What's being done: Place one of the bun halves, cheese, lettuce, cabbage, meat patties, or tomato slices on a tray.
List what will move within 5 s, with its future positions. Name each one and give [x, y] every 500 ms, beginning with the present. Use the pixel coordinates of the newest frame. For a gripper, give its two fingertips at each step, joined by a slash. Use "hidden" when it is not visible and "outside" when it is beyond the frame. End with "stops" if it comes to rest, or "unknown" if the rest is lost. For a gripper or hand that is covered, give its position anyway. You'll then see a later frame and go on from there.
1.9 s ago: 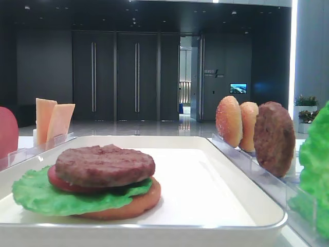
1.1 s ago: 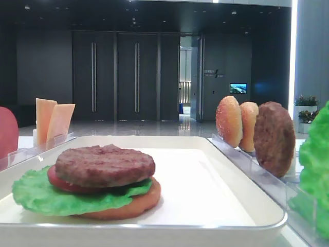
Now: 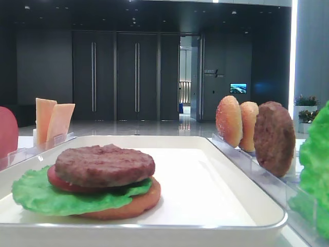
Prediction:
robot's left gripper: outside outside outside outside outside/[8, 24] outside/[10, 38] outside/[27, 42] [39, 54]/[70, 56] [57, 81]/[89, 83] [58, 95]/[90, 97] [58, 111]/[90, 114]

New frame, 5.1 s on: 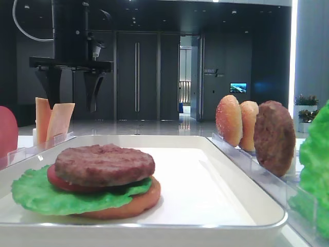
orange cheese slice: [60, 125] [60, 125] [61, 126] [61, 127] [65, 118] [68, 97] [61, 79] [53, 65] [45, 51] [65, 48] [78, 74]
robot's left gripper: [58, 112]/[90, 115] [57, 113]/[88, 116] [62, 117]/[79, 119] [70, 118]/[71, 118] [70, 111]/[72, 111] [70, 84]/[72, 84] [68, 60]/[70, 60] [60, 47]/[62, 46] [38, 34]/[40, 33] [53, 29]/[55, 28] [70, 48]/[72, 46]

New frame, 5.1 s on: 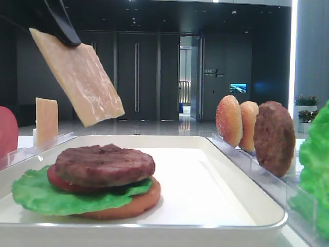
orange cheese slice: [80, 79] [107, 87] [109, 102] [109, 116] [100, 129] [90, 141] [80, 155] stops
robot's left gripper: [72, 55]/[74, 53] [100, 66]/[103, 64] [106, 88]/[108, 86] [101, 96]/[103, 94] [91, 110]/[94, 108] [81, 120]/[96, 105] [40, 129]/[80, 98] outside outside outside outside

